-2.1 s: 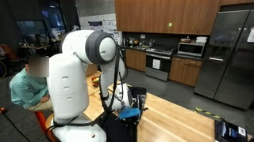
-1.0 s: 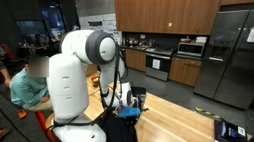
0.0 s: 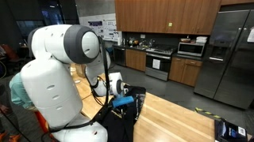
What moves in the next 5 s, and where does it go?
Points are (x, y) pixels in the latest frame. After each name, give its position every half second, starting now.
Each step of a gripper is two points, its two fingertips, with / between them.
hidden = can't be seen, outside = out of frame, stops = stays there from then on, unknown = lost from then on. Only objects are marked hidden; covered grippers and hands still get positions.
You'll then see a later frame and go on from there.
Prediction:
black printed t-shirt: (121, 114) (121, 114) (121, 114) (121, 114) (121, 114) (121, 114) (121, 114) (119, 112) (118, 109) (116, 107) (115, 105)
gripper: (124, 117)/(123, 118) (127, 117)/(120, 119) (130, 116)/(119, 119) (131, 117)/(120, 121) (133, 120)/(122, 124) (131, 127)/(125, 129) (129, 128)/(128, 128) (124, 120)/(123, 121) (117, 113)/(117, 113) (112, 109)/(111, 109) (109, 109)/(108, 109)

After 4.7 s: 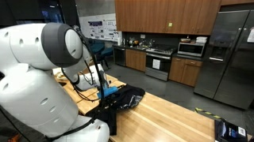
black printed t-shirt: (115, 106) (115, 105) (115, 104) (116, 103) (117, 103) (119, 102) (121, 102) (123, 102) (123, 100) (124, 98) (124, 96)
gripper: (111, 108)/(111, 109) (107, 109)/(107, 109) (106, 109)/(106, 109) (112, 101)/(111, 101) (115, 93)/(114, 94) (121, 88)/(120, 88) (125, 85)/(124, 85) (127, 81)/(126, 81) (126, 81)/(125, 81) (125, 79)/(124, 79) (127, 76)/(126, 76)

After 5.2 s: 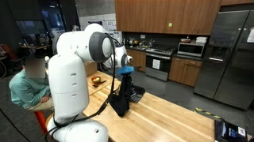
gripper: (127, 78)/(127, 78) (128, 83)/(128, 83) (128, 87)/(128, 87) (129, 89)/(129, 89) (132, 91)/(129, 91) (132, 86)/(125, 87) (130, 84)/(121, 86) (130, 84)/(121, 86) (129, 87)/(120, 89) (125, 91)/(116, 95) (125, 92)/(116, 95)

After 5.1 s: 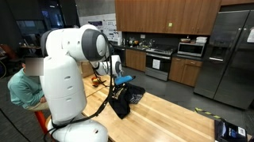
black printed t-shirt: (125, 99) (125, 99) (125, 99) (125, 99) (125, 99) (125, 99) (125, 99) (125, 99) (125, 99) (124, 99) (118, 97)
gripper: (125, 93)/(116, 97) (122, 102)/(113, 105) (125, 97)/(116, 102) (128, 94)/(119, 98) (129, 91)/(120, 93) (135, 92)/(126, 93) (135, 94)/(126, 95) (134, 95)/(125, 95) (136, 97)/(127, 97) (132, 99)/(127, 99) (117, 100)/(115, 100)

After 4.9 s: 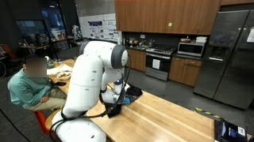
black printed t-shirt: (121, 98) (109, 95) (107, 93) (107, 92) (109, 89) hidden hidden hidden hidden hidden hidden
gripper: (123, 100)/(121, 100) (102, 101)/(100, 101) (96, 93)/(95, 94) (96, 80)/(95, 80) (95, 63)/(94, 63) (91, 57)/(89, 58) (100, 56)/(98, 56) (106, 51)/(105, 51) stops

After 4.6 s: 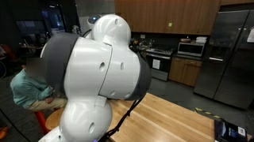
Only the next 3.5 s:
gripper: (106, 51)/(105, 51) (106, 51)/(105, 51) (110, 53)/(109, 53) (117, 52)/(115, 53) (115, 59)/(114, 60) (103, 75)/(102, 75) (101, 79)/(99, 80) (105, 83)/(103, 83)

